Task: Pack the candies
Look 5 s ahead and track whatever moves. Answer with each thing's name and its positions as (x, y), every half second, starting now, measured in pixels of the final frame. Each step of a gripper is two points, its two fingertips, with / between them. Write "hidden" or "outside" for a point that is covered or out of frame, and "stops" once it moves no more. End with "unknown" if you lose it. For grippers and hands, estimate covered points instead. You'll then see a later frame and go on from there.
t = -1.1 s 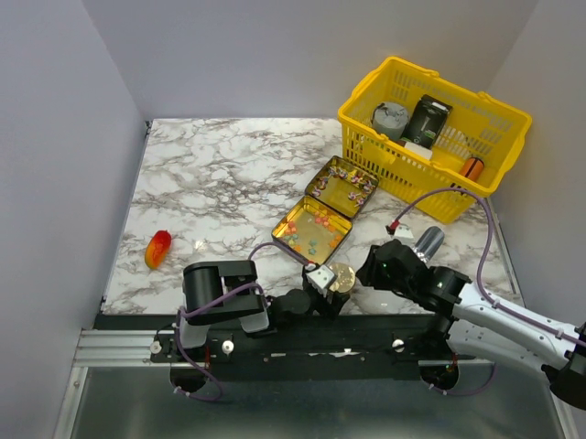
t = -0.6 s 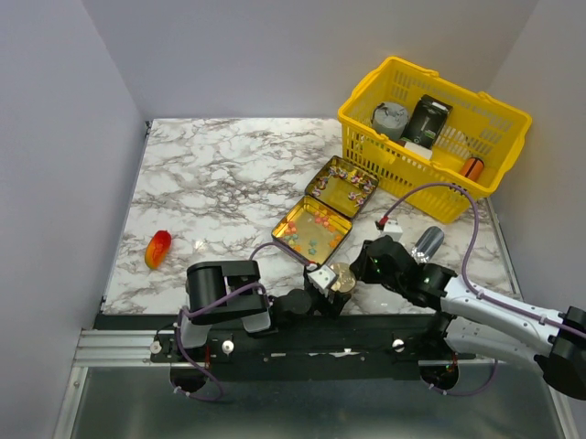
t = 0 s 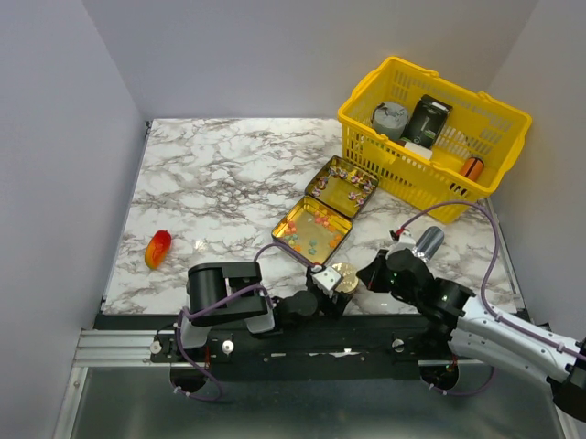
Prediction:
robot's right gripper: (357, 274)/(357, 274) (360, 284)/(365, 284) (356, 265)/(365, 265) (350, 259)/(356, 259) (354, 263)/(354, 263) (359, 278)/(359, 278) (364, 269)/(372, 271) (358, 257)/(365, 258) (353, 258)/(355, 258) (360, 268)/(360, 268) (363, 282)/(364, 283)

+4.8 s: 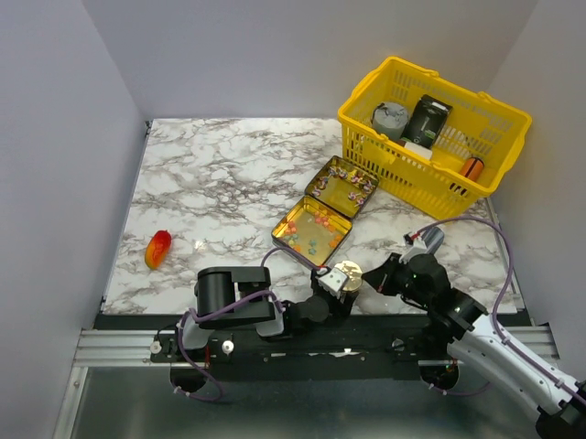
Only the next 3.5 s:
robot's left gripper: (334, 277)/(355, 292) (333, 278)/(354, 294) (333, 278)/(354, 294) (334, 278)/(354, 293) (337, 272)/(357, 287) (326, 278)/(348, 297) (311, 278)/(335, 296) (271, 256)/(301, 267)
robot's right gripper: (362, 277)/(362, 277) (364, 273)/(373, 276) (357, 267)/(363, 268) (360, 271)/(360, 271) (361, 299)/(361, 299) (366, 296)/(370, 296) (364, 282)/(385, 288) (368, 274)/(392, 281)

